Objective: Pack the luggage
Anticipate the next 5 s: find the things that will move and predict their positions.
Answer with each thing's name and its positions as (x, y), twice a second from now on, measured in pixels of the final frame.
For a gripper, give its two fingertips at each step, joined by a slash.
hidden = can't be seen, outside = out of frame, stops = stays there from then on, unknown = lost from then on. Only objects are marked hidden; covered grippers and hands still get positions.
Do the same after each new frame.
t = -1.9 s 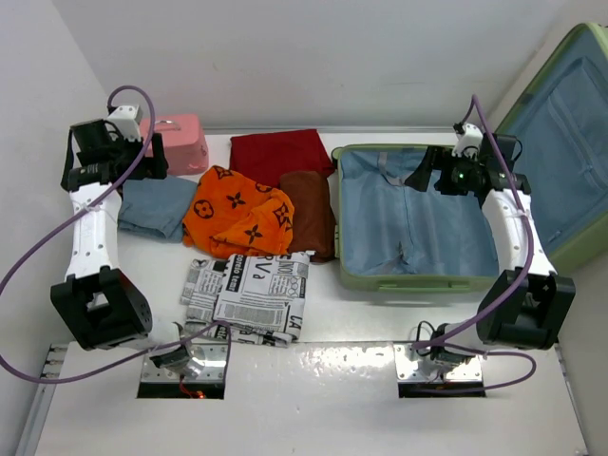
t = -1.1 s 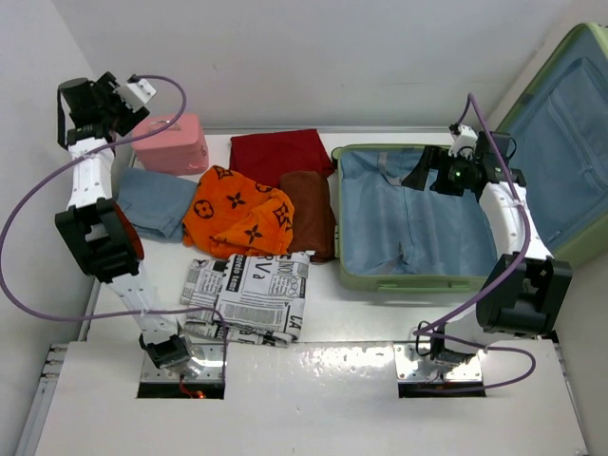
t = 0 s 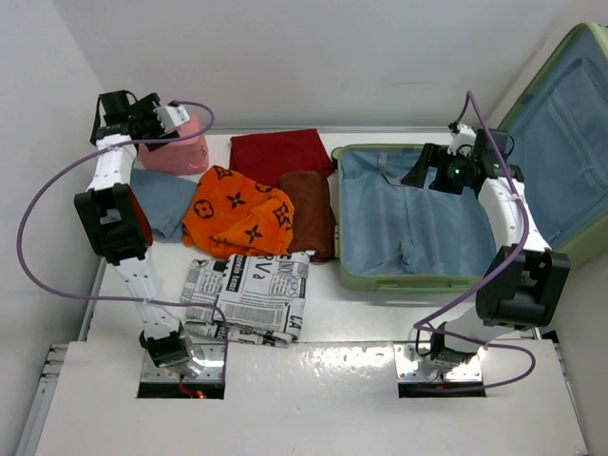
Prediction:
pink vanity case: (171, 144) (171, 144) (178, 148) (269, 125) (352, 146) (386, 185) (379, 176) (376, 172) (376, 171) (377, 175) (378, 178)
robot's left gripper: (151, 110)/(164, 134) (157, 108)/(166, 124) (165, 117)/(166, 119) (226, 70)/(227, 72) (372, 103)/(372, 105) (387, 153)/(386, 155) (378, 133)/(378, 135) (376, 131)/(376, 132) (376, 130)/(376, 132) (378, 133)/(378, 141) (378, 133)/(382, 162)
robot's right gripper: (404, 180)/(429, 185) (404, 181)/(429, 186) (404, 179)/(429, 184) (437, 169)/(461, 179) (481, 178)/(505, 193) (478, 182)/(501, 197) (443, 181)/(464, 193) (438, 182)/(458, 195) stops

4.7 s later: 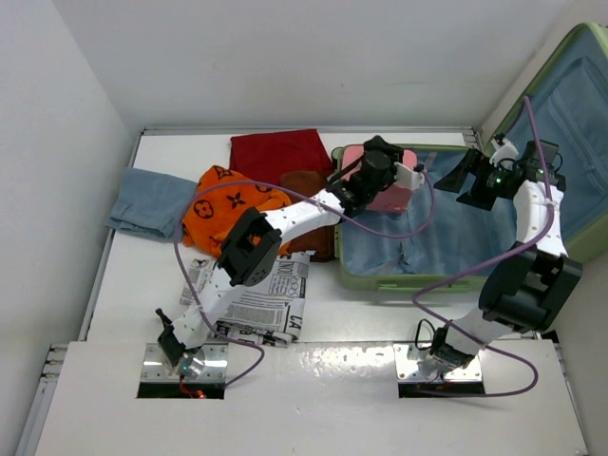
robot's left gripper: (378, 137)/(379, 154) (379, 139)/(384, 169) (383, 167)/(387, 187) (370, 128)/(370, 128) (377, 159)/(377, 159) (374, 178)/(374, 178) (387, 160)/(387, 160) (384, 167)/(384, 167) (374, 156)/(379, 164) (361, 140)/(374, 152) (331, 125)/(346, 133)
robot's right gripper: (437, 186)/(457, 198) (437, 186)/(457, 198) (437, 184)/(456, 196) (433, 184)/(449, 193) (430, 180)/(445, 189) (420, 179)/(426, 181) (402, 190)/(402, 190) (395, 195)/(395, 195) (381, 225)/(381, 225) (369, 216)/(369, 216) (373, 206)/(373, 206)

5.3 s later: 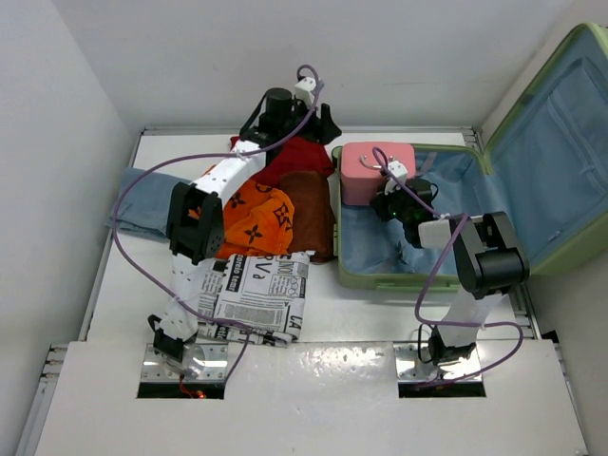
newspaper-print cloth: (248, 298) (248, 298) (248, 298) (248, 298) (248, 298) (250, 298) (268, 288) (320, 263) (374, 245) (411, 235) (426, 235)
robot's left gripper: (322, 122)/(338, 130) (250, 122)/(272, 126) (175, 151)/(201, 149) (147, 155)/(177, 149) (141, 157)/(166, 145) (135, 152)/(158, 139) (147, 152)/(172, 143) (168, 150)/(194, 146) (179, 150)/(205, 148) (186, 148)/(212, 147) (187, 149)/(215, 149)
robot's right gripper: (373, 202)/(373, 202) (361, 191)/(373, 183) (295, 256)/(309, 250) (290, 295)/(312, 280) (290, 298)/(315, 290) (294, 294)/(295, 294) (309, 265)/(309, 265) (363, 228)/(363, 228) (425, 224)/(425, 224) (465, 242)/(465, 242) (484, 221)/(497, 218)

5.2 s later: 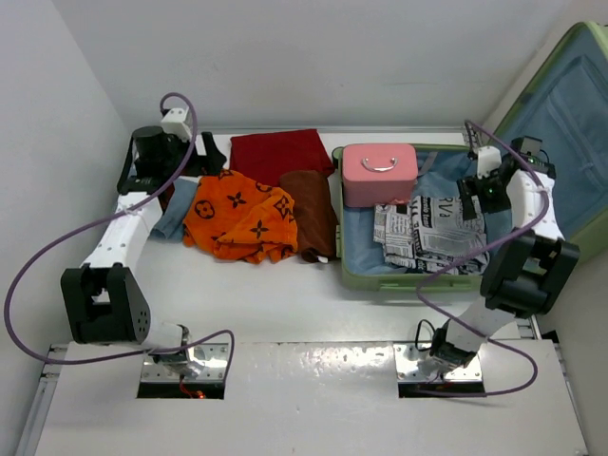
orange patterned towel: (240, 217) (240, 217) (240, 217) (237, 218) (327, 174) (436, 177) (468, 178) (462, 183) (452, 194) stops
robot's left gripper: (193, 154)/(222, 156) (173, 171)/(203, 167) (156, 171)/(187, 164) (156, 176)/(187, 168) (166, 174)/(196, 168) (182, 169)/(211, 165) (185, 167)/(214, 164) (184, 163)/(213, 160) (208, 185)/(235, 183) (271, 211)/(299, 209) (284, 210)/(312, 206)
robot's right gripper: (464, 216)/(491, 209) (316, 186)/(339, 174) (258, 212)/(283, 212) (264, 222)/(264, 222) (342, 150)/(343, 150) (513, 170)/(514, 170) (534, 152)/(536, 152) (459, 161)/(460, 161) (432, 199)/(457, 201) (441, 138)/(476, 133) (442, 154)/(477, 149)

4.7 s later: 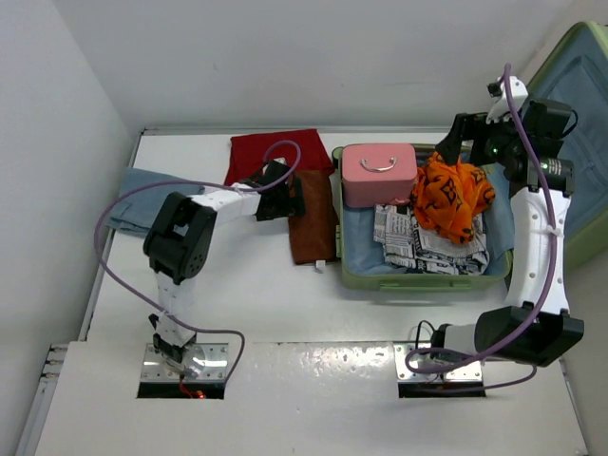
brown towel: (311, 217) (312, 217) (314, 219) (356, 227) (375, 240) stops
blue-grey cloth: (154, 204) (154, 204) (154, 204) (154, 204) (154, 204) (154, 204) (154, 204) (154, 204) (154, 204) (180, 208) (294, 212)
robot's left gripper: (273, 216)/(301, 211) (290, 209)/(315, 206) (284, 207)/(284, 207) (350, 165)/(350, 165) (371, 225)/(371, 226) (354, 203)/(362, 217) (234, 91)/(265, 93) (175, 197)/(205, 202) (170, 207)/(187, 210) (208, 205)/(208, 205) (293, 198)/(294, 198)
robot's right gripper: (440, 145)/(474, 141) (442, 154)/(477, 150) (443, 164)/(478, 160) (452, 164)/(488, 162) (458, 167)/(496, 165) (457, 167)/(493, 165) (450, 169)/(484, 169) (443, 169)/(476, 169) (442, 170)/(475, 169) (443, 171)/(477, 170) (444, 177)/(479, 173)

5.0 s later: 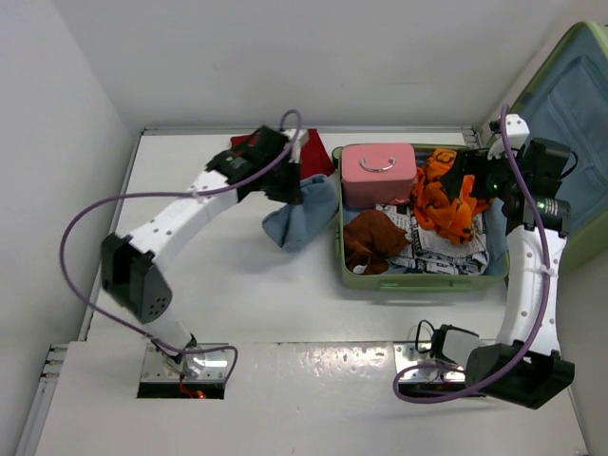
blue-grey cloth: (302, 213) (350, 220) (392, 230) stops
red cloth: (278, 161) (278, 161) (278, 161) (278, 161) (278, 161) (278, 161) (279, 161) (283, 165) (310, 181) (347, 192) (406, 211)
robot's left gripper: (300, 198)/(301, 198) (376, 198)/(377, 198) (425, 220)/(426, 220) (412, 209)/(439, 213) (311, 89)/(335, 86) (281, 164)/(304, 174) (279, 168)/(300, 180) (290, 179)/(293, 180) (278, 213)/(279, 213) (343, 160)/(343, 161) (413, 182)/(414, 183)
robot's right gripper: (444, 177)/(479, 173) (458, 176)/(494, 175) (469, 175)/(506, 177) (467, 176)/(502, 176) (425, 199)/(435, 197) (402, 207)/(419, 202) (407, 199)/(429, 192) (409, 196)/(430, 189) (414, 197)/(435, 188) (478, 175)/(506, 179) (507, 174)/(539, 185)

